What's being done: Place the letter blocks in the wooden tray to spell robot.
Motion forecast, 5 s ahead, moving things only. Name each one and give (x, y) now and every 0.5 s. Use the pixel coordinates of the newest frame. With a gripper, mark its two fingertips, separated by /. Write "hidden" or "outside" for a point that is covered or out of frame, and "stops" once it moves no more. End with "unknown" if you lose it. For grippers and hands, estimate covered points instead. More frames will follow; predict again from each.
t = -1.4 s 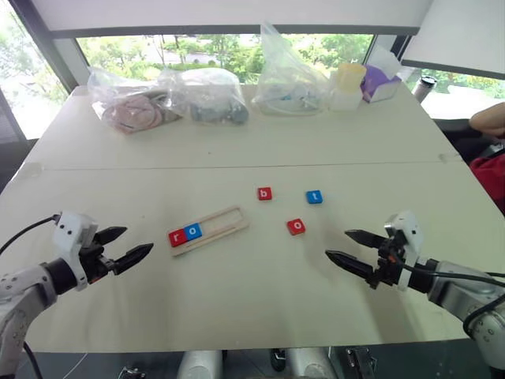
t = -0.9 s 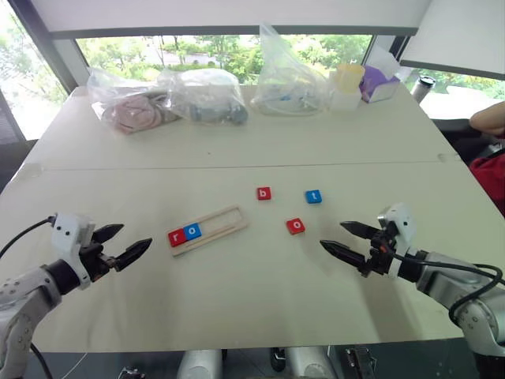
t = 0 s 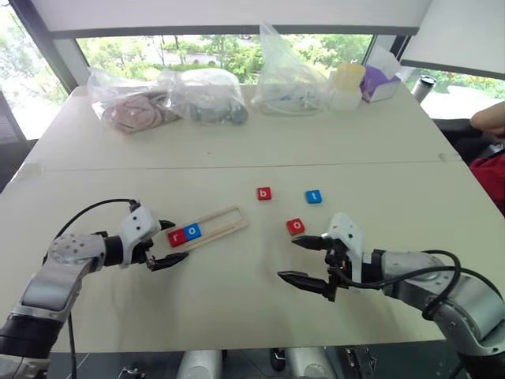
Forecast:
wooden tray: (208, 231) (216, 232) (224, 233) (231, 235) (229, 235) (227, 235) stops
red letter r block: (177, 238) (186, 235) (195, 233) (203, 231) (200, 231) (198, 231) (193, 232) (196, 231) (193, 232) (195, 233) hidden
blue letter o block: (193, 231) (202, 231) (211, 231) (219, 231) (217, 231) (215, 231) stops
red letter b block: (264, 193) (264, 193) (264, 193) (264, 193) (262, 193) (260, 193) (249, 194) (324, 189) (342, 232) (346, 234) (347, 235)
red letter o block: (296, 227) (296, 227) (296, 227) (296, 227) (293, 226) (291, 226) hidden (289, 226) stops
blue letter t block: (314, 197) (314, 197) (314, 197) (314, 197) (311, 196) (309, 195) stops
left gripper: (176, 225)/(189, 253) (187, 223)/(195, 252) (198, 221)/(201, 250) (208, 218)/(207, 248) (193, 201)/(201, 229) (179, 184)/(196, 209) (174, 174)/(196, 197) (200, 179)/(221, 206) (230, 195)/(245, 227) (238, 220)/(243, 260) (243, 219)/(247, 260)
right gripper: (290, 241)/(277, 273) (296, 239)/(281, 268) (302, 236)/(284, 264) (306, 235)/(286, 260) (288, 211)/(269, 232) (270, 188)/(251, 205) (254, 188)/(244, 201) (328, 182)/(317, 193) (344, 222)/(317, 229) (353, 219)/(335, 245) (353, 215)/(344, 246)

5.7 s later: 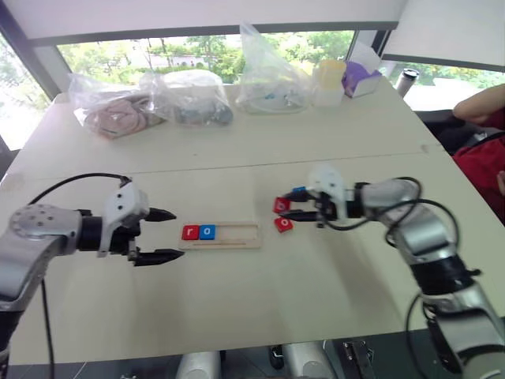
red letter b block: (282, 205) (234, 225) (228, 230) stops
red letter o block: (283, 224) (289, 225) hidden hidden (288, 224) (285, 223) (285, 223) (284, 221) (270, 214) (252, 222) (243, 226)
left gripper: (177, 217)/(185, 253) (170, 218)/(185, 249) (173, 219)/(189, 250) (177, 218)/(192, 249) (188, 215)/(203, 246) (218, 212)/(230, 247) (218, 218)/(227, 254) (213, 228)/(222, 269) (204, 226)/(212, 263) (199, 225)/(208, 262) (198, 225)/(208, 262)
right gripper: (282, 197)/(278, 215) (235, 216)/(230, 233) (228, 221)/(224, 238) (229, 212)/(222, 232) (248, 179)/(233, 208) (292, 198)/(272, 221) (298, 200)/(296, 235) (275, 211)/(282, 240) (266, 207)/(267, 223) (249, 214)/(248, 231) (238, 214)/(235, 235)

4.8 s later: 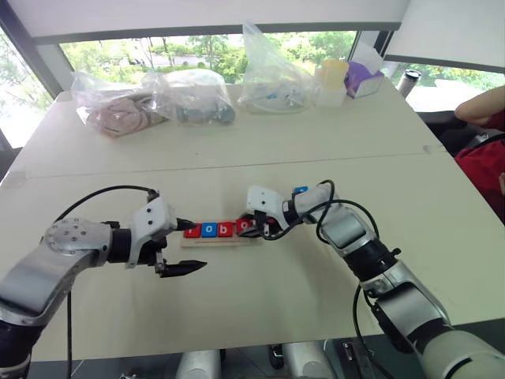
blue letter t block: (301, 193) (301, 193) (301, 193) (302, 193) (305, 194) (303, 194) (302, 194) (317, 213) (326, 229) stops
left gripper: (198, 225)/(208, 263) (197, 224)/(208, 261) (201, 222)/(212, 258) (200, 220)/(210, 254) (212, 198)/(224, 233) (214, 195)/(227, 228) (216, 192)/(230, 223) (229, 200)/(242, 233) (239, 211)/(246, 247) (225, 219)/(230, 257) (208, 225)/(214, 263)
right gripper: (240, 217)/(238, 235) (236, 209)/(231, 237) (237, 215)/(231, 248) (234, 220)/(228, 255) (295, 154)/(266, 172) (300, 168)/(278, 184) (304, 182)/(290, 196) (322, 207)/(309, 216) (338, 192)/(317, 207) (333, 193)/(318, 219) (322, 217)/(319, 238)

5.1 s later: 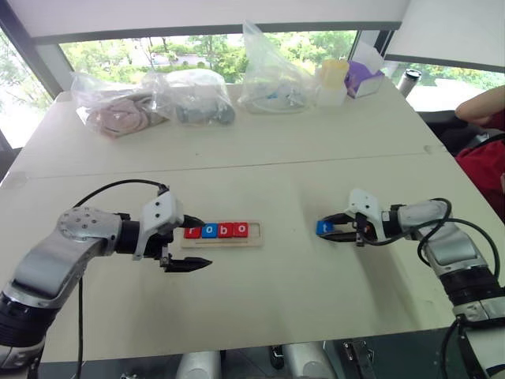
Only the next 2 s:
blue letter t block: (324, 228) (270, 222) (259, 227) (253, 228) (250, 228)
right gripper: (322, 220)/(319, 235) (267, 214)/(267, 232) (255, 219)/(256, 236) (249, 220)/(249, 237) (245, 220)/(246, 238)

